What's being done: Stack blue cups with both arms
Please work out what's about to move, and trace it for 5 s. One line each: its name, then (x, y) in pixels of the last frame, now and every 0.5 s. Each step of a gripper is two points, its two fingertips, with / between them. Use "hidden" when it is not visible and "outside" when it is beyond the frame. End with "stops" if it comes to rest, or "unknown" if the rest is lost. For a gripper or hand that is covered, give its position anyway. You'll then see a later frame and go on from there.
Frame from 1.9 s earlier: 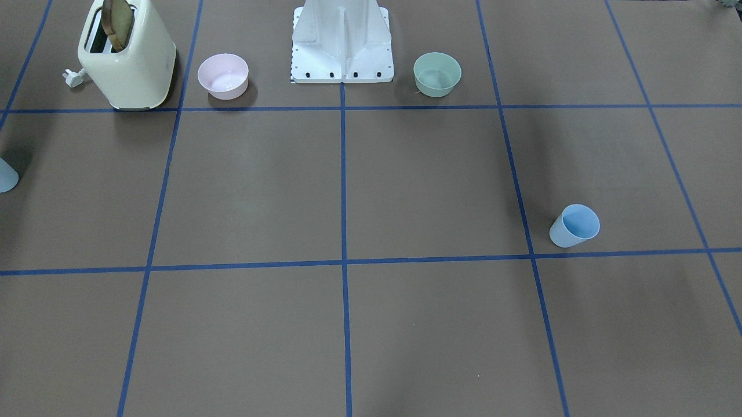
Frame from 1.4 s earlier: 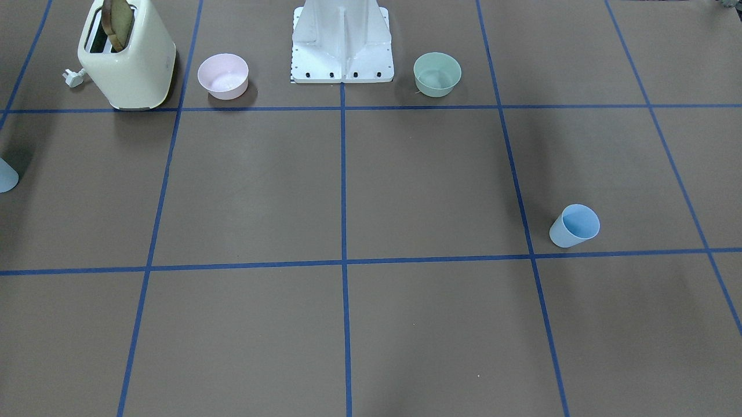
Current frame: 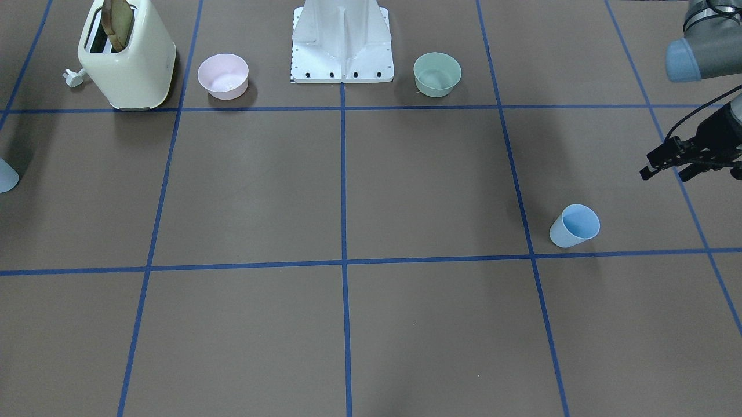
light blue cup: (574, 226) (574, 226) (574, 226) (574, 226) (574, 226) (574, 226) (574, 226) (574, 226) (573, 225) (573, 225) (560, 218)
robot's left gripper: (679, 179)/(642, 177) (643, 194)/(605, 193) (629, 198)/(591, 197) (611, 202)/(576, 202) (603, 204)/(573, 203) (608, 209)/(578, 207) (616, 215)/(587, 214) (610, 221)/(585, 220) (605, 224)/(584, 223) (592, 223)/(591, 223) (584, 216)/(583, 216)

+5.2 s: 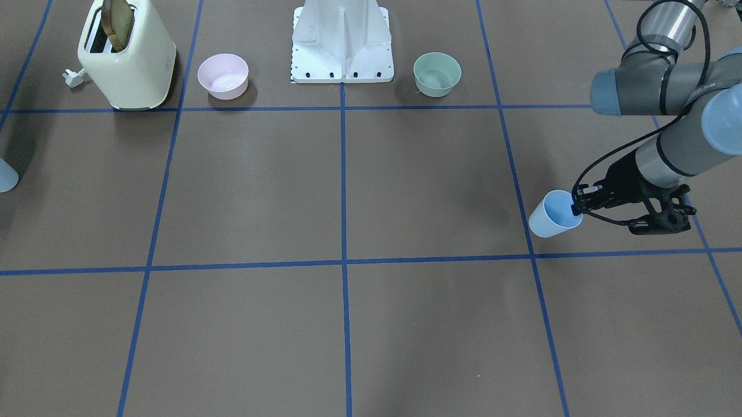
light blue cup: (554, 214) (491, 205) (428, 195) (387, 186) (365, 177) (352, 174) (346, 177) stops
light blue cup: (1, 174) (1, 174) (1, 174) (1, 175) (1, 177) (1, 182) (2, 180) (18, 176) (59, 176) (183, 163) (289, 153)
robot's left gripper: (575, 211)/(574, 211) (517, 205)/(516, 205) (450, 192)/(449, 192) (401, 178)/(400, 178) (382, 169)/(381, 169) (369, 163)/(368, 163) (364, 170)/(363, 171) (362, 171)/(359, 171) (382, 165)/(349, 168) (446, 170)/(403, 173) (540, 190)/(494, 185)
robot's right gripper: outside outside outside outside outside outside outside outside (38, 186)/(36, 187) (185, 166)/(183, 166) (282, 162)/(280, 163)

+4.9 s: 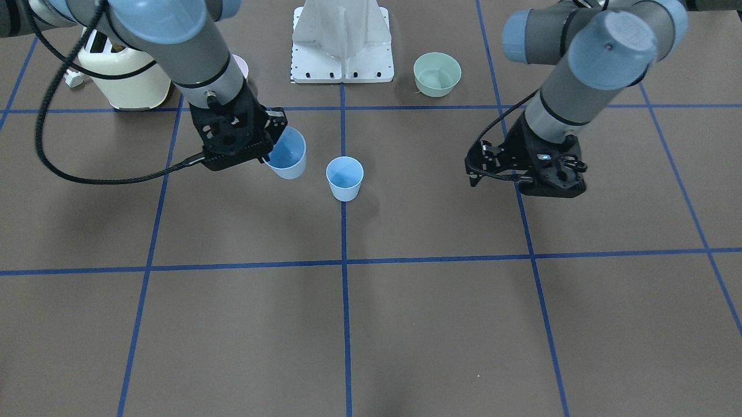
light blue cup: (285, 153) (306, 153) (328, 154) (343, 154) (344, 153) (344, 161) (343, 169) stops
robot's left gripper: (520, 186)/(475, 182) (589, 197)/(542, 190) (594, 198)/(547, 191) (595, 199)/(547, 192) (595, 199)/(548, 192) (595, 199)/(548, 192) (595, 199)/(548, 192) (596, 199)/(548, 192) (620, 203)/(571, 195) (696, 206)/(643, 196) outside
robot's right gripper: (267, 160)/(266, 161) (314, 162)/(312, 162) (327, 156)/(325, 157) (328, 158)/(326, 158) (329, 157)/(328, 157) (330, 157)/(329, 158) (330, 158)/(328, 159) (340, 154)/(312, 165) (321, 175)/(275, 190) (225, 233)/(169, 244) (67, 254)/(3, 267)

